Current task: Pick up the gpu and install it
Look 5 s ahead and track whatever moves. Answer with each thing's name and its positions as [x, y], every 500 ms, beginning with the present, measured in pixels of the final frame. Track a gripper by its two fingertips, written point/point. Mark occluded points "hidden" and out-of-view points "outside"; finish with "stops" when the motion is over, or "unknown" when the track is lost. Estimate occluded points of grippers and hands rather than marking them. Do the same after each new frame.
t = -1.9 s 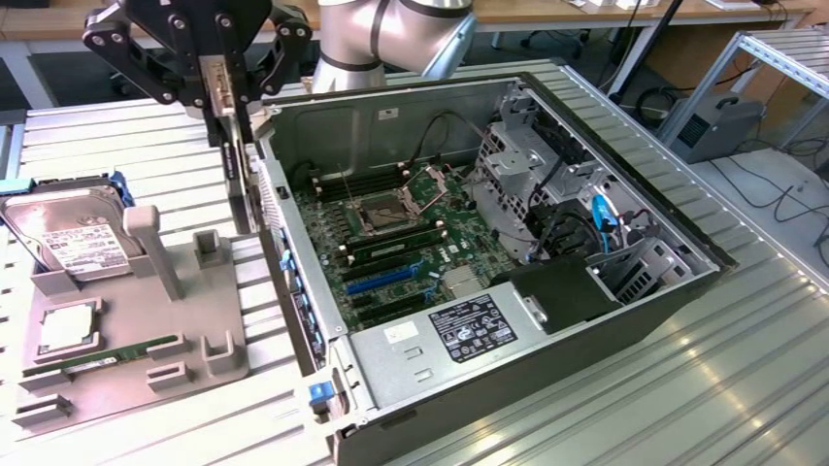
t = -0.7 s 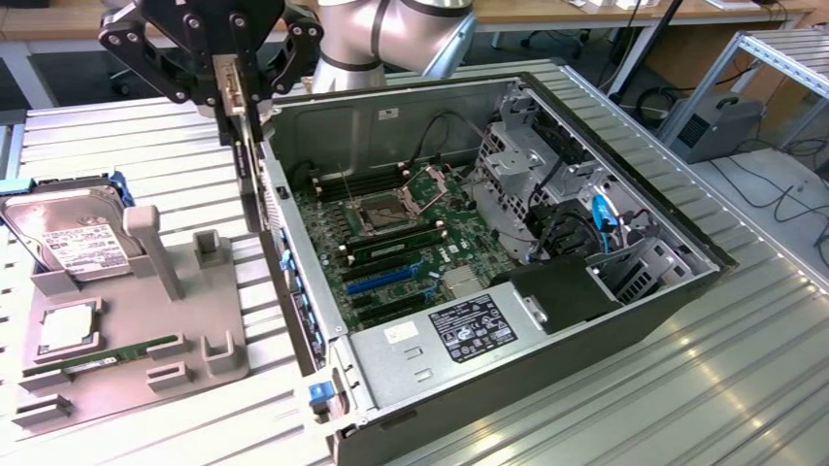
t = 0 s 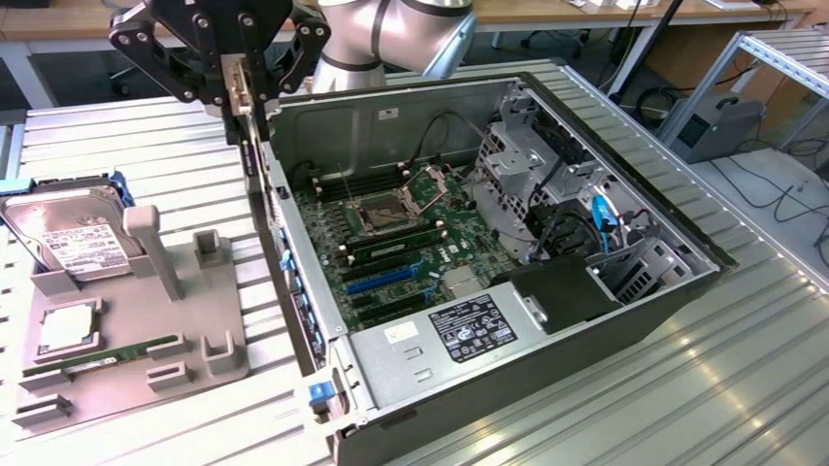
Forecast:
graphics card: [251, 150] [255, 150] [260, 150] [267, 150] [273, 149] [280, 149] [286, 150] [293, 150] [299, 151] [306, 151] [312, 152]
gripper: [260, 133]/[238, 136] [264, 133]/[242, 135] [268, 132]/[246, 135] [273, 131]/[252, 134] [281, 131]/[259, 133] [286, 130]/[265, 133] [292, 130]/[271, 133] [297, 130]/[277, 132] [303, 130]/[283, 132] [310, 130]/[290, 132] [317, 130]/[297, 133]

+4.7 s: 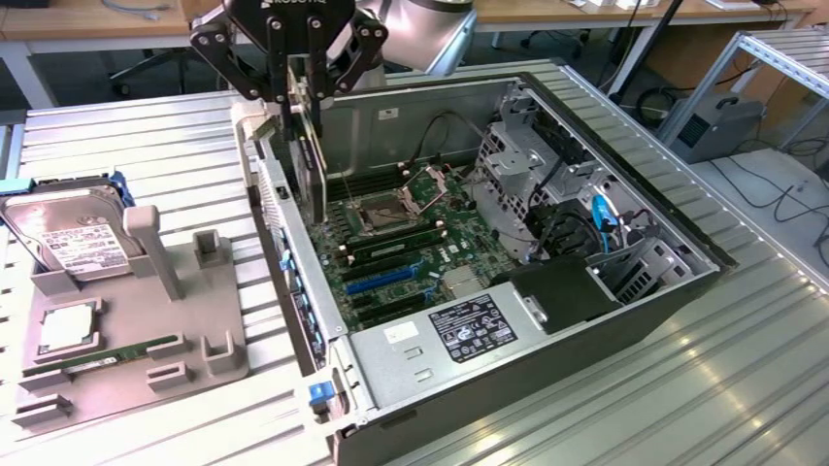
graphics card: [308, 151] [315, 152] [321, 152] [328, 153] [334, 153] [341, 154] [348, 155] [354, 156] [361, 157] [367, 158] [373, 159]
gripper: [313, 130]/[293, 132] [319, 130]/[300, 133] [326, 130]/[306, 132] [332, 130]/[313, 132] [338, 130]/[318, 132] [343, 130]/[324, 132] [350, 130]/[331, 132] [355, 130]/[336, 132] [361, 130]/[343, 133] [368, 132]/[350, 134] [372, 133]/[355, 135]

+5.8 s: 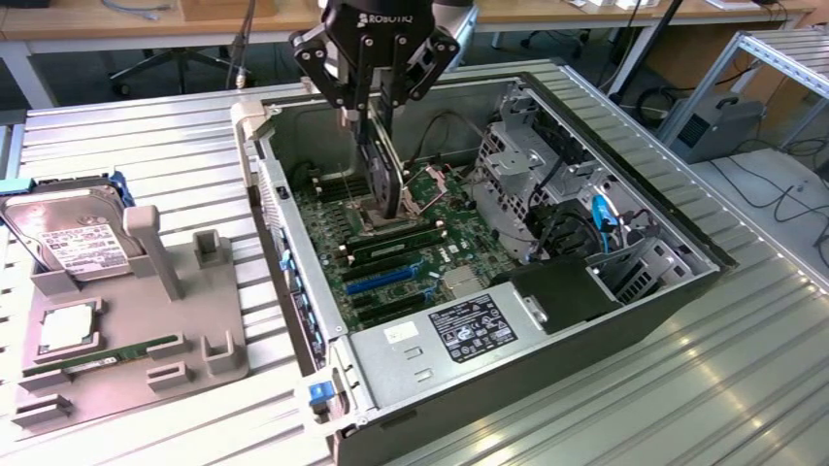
graphics card: [381, 160] [387, 162] [394, 164] [400, 166] [405, 167] [407, 169] [409, 172] [410, 174] stops
gripper: [381, 135]/[364, 137] [387, 136]/[370, 138] [393, 138]/[376, 140] [400, 140]/[383, 142] [404, 142]/[388, 144] [407, 144]/[390, 147] [408, 147]/[392, 149] [409, 150]/[394, 153] [410, 153]/[394, 155] stops

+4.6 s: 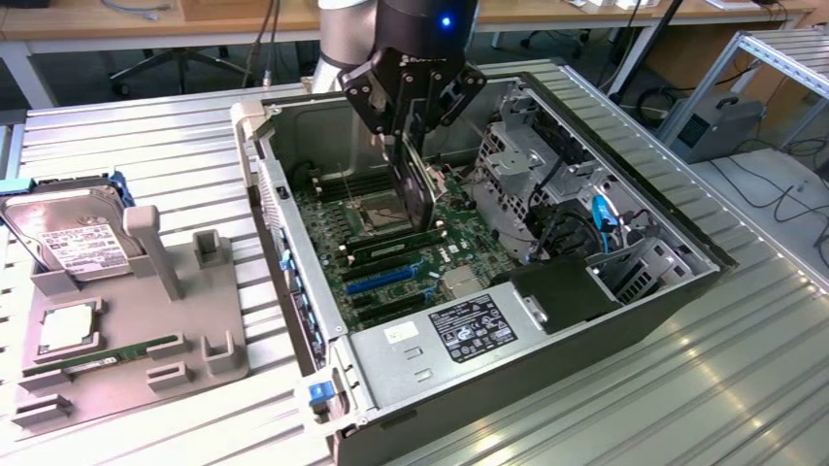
graphics card: [411, 179] [413, 180] [416, 180] [419, 180] [424, 180] [429, 180] [433, 180] [437, 180] [441, 180] stops
gripper: [411, 156]/[396, 158] [413, 158]/[398, 161] [416, 159]/[401, 161] [421, 159]/[406, 161] [426, 159]/[411, 161] [429, 159]/[415, 162] [433, 160]/[419, 162] [437, 160]/[423, 162] [440, 160]/[426, 163] stops

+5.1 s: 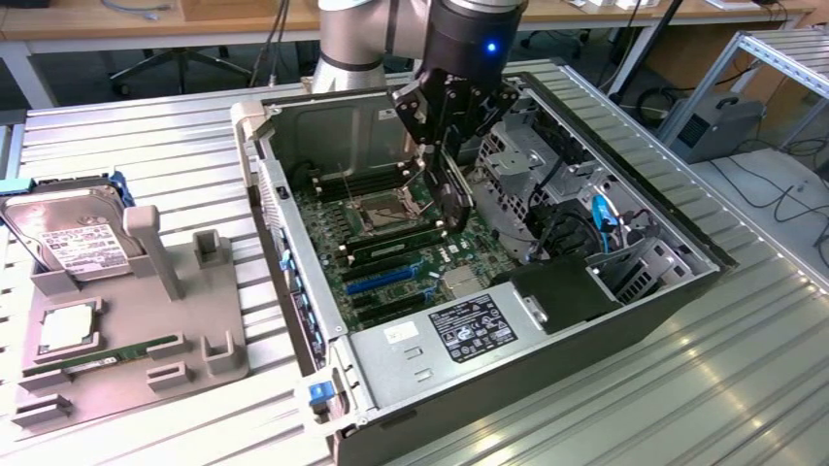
graphics card: [448, 180] [449, 180] [447, 180] [443, 177] [440, 176] [439, 176] [439, 176] [439, 176] [439, 173] [439, 170] [438, 167]

